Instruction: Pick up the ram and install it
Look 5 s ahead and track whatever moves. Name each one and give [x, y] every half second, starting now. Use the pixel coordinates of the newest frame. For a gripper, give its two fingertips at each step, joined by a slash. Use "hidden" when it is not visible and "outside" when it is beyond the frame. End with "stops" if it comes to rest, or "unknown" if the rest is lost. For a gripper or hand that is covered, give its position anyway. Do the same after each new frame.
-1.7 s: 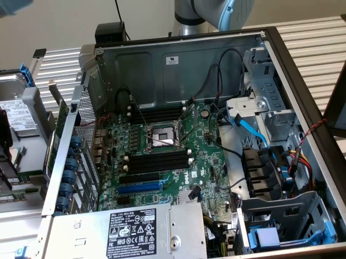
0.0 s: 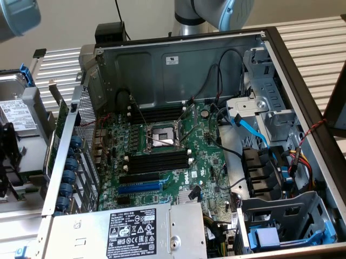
green RAM stick: [4, 197] [4, 197] [4, 197] [4, 197] [4, 197] [4, 197] [4, 197] [3, 190] [2, 182] [1, 173] [1, 168]
black robot gripper: [8, 202]/[22, 182] [15, 203]/[23, 183] [18, 203]/[24, 183] [18, 203]/[24, 183] [18, 200]/[22, 186] [18, 198]/[21, 189] [17, 195]/[19, 192] [13, 188]/[14, 185] [8, 178]/[9, 176] [3, 169]/[4, 167] [1, 165]/[2, 162]

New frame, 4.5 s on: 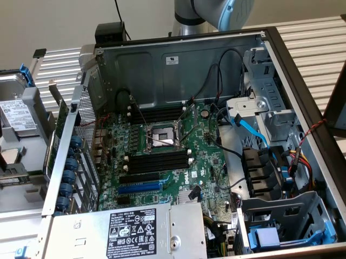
green RAM stick: [1, 173] [1, 168] [1, 161] [1, 151] [1, 140] [1, 128] [1, 114] [1, 102] [2, 94] [9, 89] [18, 86]
black robot gripper: [3, 169]/[4, 167] [1, 165]/[2, 162] outside outside [1, 138]/[2, 135] [1, 126]/[2, 123] [2, 113]/[3, 110] [3, 101]/[5, 99] [6, 94]/[8, 91] [16, 89]/[18, 86] [28, 85]/[29, 82]

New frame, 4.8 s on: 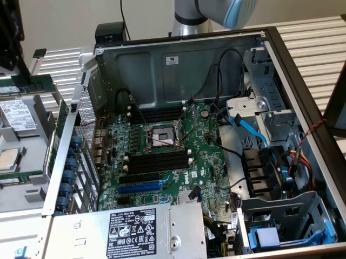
green RAM stick: [13, 86] [26, 84] [39, 83] [53, 81] [69, 79] [85, 78] [100, 78] [115, 80] [129, 82] [137, 84] [143, 85]
black robot gripper: [22, 86]/[24, 83] [36, 84]/[37, 81] [49, 82]/[51, 79] [64, 80]/[65, 78] [80, 79]/[81, 76] [96, 77]/[97, 74] [112, 77]/[113, 74] [126, 79]/[127, 76] [140, 81]/[141, 78] [149, 82]/[149, 80] [155, 83]/[155, 80]

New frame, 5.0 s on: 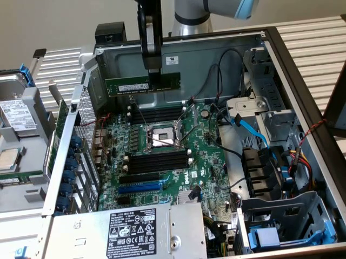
green RAM stick: [143, 85] [145, 85] [147, 85] [147, 85] [147, 85] [149, 84] [150, 85] [150, 87] [150, 89] stops
black robot gripper: [155, 83]/[155, 80] [156, 83]/[157, 80] [158, 83]/[159, 80] [158, 83]/[159, 80] [159, 83]/[159, 80] [160, 82]/[161, 80] [161, 83]/[162, 81] [161, 86]/[162, 83] [161, 88]/[162, 85] stops

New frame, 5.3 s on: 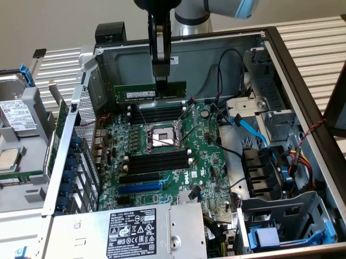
green RAM stick: [150, 92] [151, 95] [152, 98] [153, 101] [153, 103] [153, 104] [154, 104] [154, 108] [154, 112] [155, 116] [155, 119]
black robot gripper: [162, 91]/[162, 88] [162, 93]/[163, 90] [163, 96]/[164, 93] [164, 100]/[164, 97] [164, 101]/[164, 99] [164, 102]/[165, 99] [164, 103]/[165, 100] [165, 106]/[165, 104] [165, 110]/[166, 108] [165, 114]/[166, 112] [166, 118]/[166, 116]

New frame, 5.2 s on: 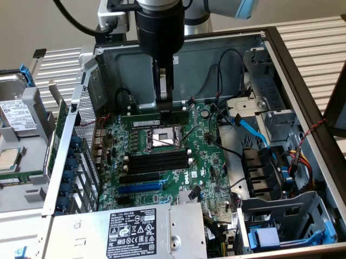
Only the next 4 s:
green RAM stick: [155, 121] [155, 124] [156, 128] [157, 133] [157, 138] [158, 142] [158, 144] [158, 146] [158, 147]
black robot gripper: [166, 120]/[167, 117] [165, 122]/[166, 120] [166, 127]/[166, 124] [166, 131]/[167, 129] [167, 137]/[168, 134] [167, 141]/[168, 138] [167, 143]/[168, 141] [167, 145]/[168, 142] [167, 147]/[168, 144]

